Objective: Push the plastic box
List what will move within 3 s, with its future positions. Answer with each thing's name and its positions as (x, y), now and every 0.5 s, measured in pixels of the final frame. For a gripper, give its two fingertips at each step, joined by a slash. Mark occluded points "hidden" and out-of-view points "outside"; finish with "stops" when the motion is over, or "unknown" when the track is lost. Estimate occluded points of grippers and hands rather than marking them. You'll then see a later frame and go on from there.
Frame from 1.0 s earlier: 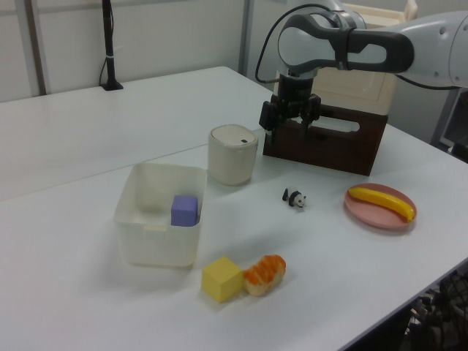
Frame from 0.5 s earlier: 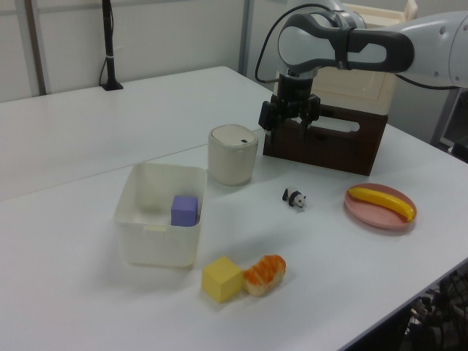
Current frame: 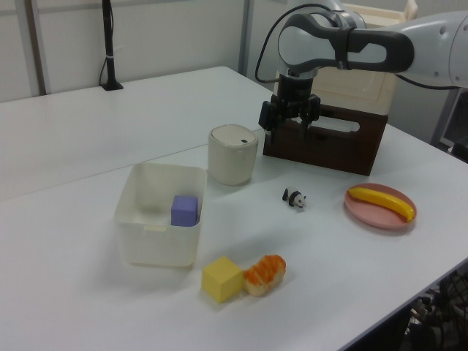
translucent white plastic box: (161, 214) (161, 214) (161, 214) (161, 214) (157, 214) (148, 213) (148, 213)
purple cube: (184, 211) (184, 211) (184, 211) (184, 211) (180, 210) (171, 208) (171, 208)
gripper: (301, 137)/(271, 143) (302, 141)/(272, 148) (282, 147)/(269, 162) (239, 181)/(237, 201) (209, 200)/(208, 222) (197, 185)/(195, 208) (254, 155)/(238, 171)

